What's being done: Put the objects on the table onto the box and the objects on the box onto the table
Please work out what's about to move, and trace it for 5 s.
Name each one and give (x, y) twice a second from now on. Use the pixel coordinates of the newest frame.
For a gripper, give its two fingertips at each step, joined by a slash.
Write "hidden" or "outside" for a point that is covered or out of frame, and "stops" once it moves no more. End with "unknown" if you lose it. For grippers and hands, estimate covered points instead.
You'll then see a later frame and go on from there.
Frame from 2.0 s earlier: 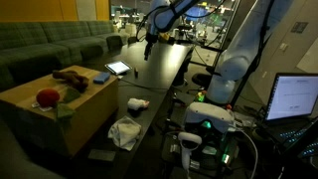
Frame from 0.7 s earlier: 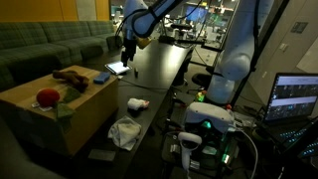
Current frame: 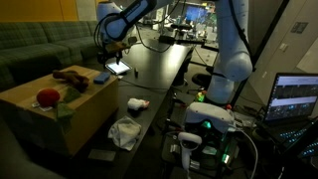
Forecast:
blue sponge block: (102, 78) (102, 78) (102, 78) (102, 78) (102, 78) (104, 77) (110, 75) (111, 73) (113, 76) (126, 89) (133, 97)
red plush radish with green leaves: (57, 100) (57, 100) (57, 100) (57, 100) (57, 100) (57, 100) (57, 100) (58, 100) (61, 99) (63, 98) (64, 97)
gripper: (117, 64)/(105, 68) (114, 67)/(101, 70) (109, 69)/(95, 71) (109, 70)/(96, 71) (105, 75)/(91, 75) (106, 76)/(93, 76) (113, 74)/(101, 73) (114, 73)/(104, 73) (110, 72)/(107, 72) (111, 68)/(111, 68) (116, 67)/(114, 67)

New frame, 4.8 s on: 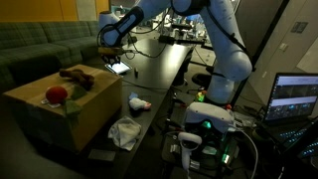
white and pink plush toy: (139, 104) (139, 104) (139, 104) (139, 104) (139, 104) (139, 104) (139, 104) (140, 103) (140, 103) (141, 95) (142, 88)
gripper: (112, 66)/(112, 66) (125, 71)/(119, 71) (137, 75)/(127, 78) (137, 88)/(130, 93) (140, 98)/(135, 103) (140, 98)/(136, 104) (139, 100)/(136, 106) (140, 101)/(137, 107) (139, 102)/(137, 106) (140, 100)/(140, 100) (141, 88)/(141, 88)

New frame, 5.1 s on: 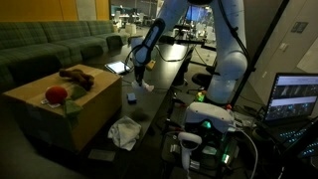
white and pink plush toy: (143, 86) (136, 73) (121, 65) (111, 68) (105, 72) (101, 73) (99, 73) stops
gripper: (141, 85)/(141, 86) (134, 70)/(134, 70) (121, 64)/(121, 64) (110, 66)/(110, 66) (104, 70)/(104, 70) (100, 71)/(100, 72) (99, 70)/(98, 71) (99, 69)/(95, 72) (98, 62)/(88, 69) (89, 56)/(78, 63) (82, 61)/(72, 69)

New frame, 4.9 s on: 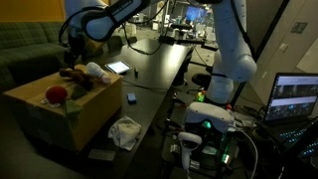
brown plush animal: (78, 78) (78, 78) (78, 78) (78, 78) (78, 78) (78, 78) (77, 77) (73, 74) (74, 63) (81, 56) (95, 61)
gripper: (83, 60)/(72, 68) (80, 66)/(71, 75) (79, 72)/(70, 81) (79, 75)/(71, 85) (80, 74)/(72, 84) (79, 77)/(75, 82) (76, 78)/(76, 78) (74, 70)/(74, 70) (76, 58)/(75, 59) (82, 50)/(82, 50) (97, 55)/(97, 55)

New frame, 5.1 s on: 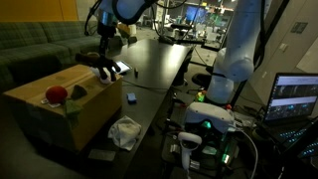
brown plush animal: (99, 63) (116, 76) (129, 89) (133, 100) (133, 103) (128, 116) stops
gripper: (103, 58)/(102, 58) (120, 70)/(120, 70) (132, 83)/(132, 84) (135, 96)/(135, 96) (134, 99)/(135, 100) (132, 99)/(133, 102) (129, 96)/(132, 104) (122, 99)/(124, 109) (122, 105)/(122, 116) (127, 113)/(127, 125) (129, 121)/(128, 134)

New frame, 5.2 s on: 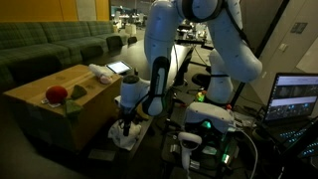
white and pink plush toy: (101, 73) (101, 73) (101, 73) (101, 73) (101, 73) (101, 73) (101, 73) (101, 73) (101, 73) (96, 73) (90, 72)
white cloth: (125, 134) (125, 134) (125, 134) (125, 134) (124, 133) (124, 127) (125, 115) (124, 102) (119, 81) (108, 68) (96, 57)
gripper: (128, 123)/(126, 135) (127, 125)/(125, 137) (128, 128)/(125, 140) (128, 130)/(125, 141) (127, 131)/(125, 137) (125, 125)/(125, 127) (127, 112)/(126, 114) (126, 98)/(125, 100) (122, 77)/(121, 78) (111, 61)/(110, 63) (99, 53)/(97, 54)

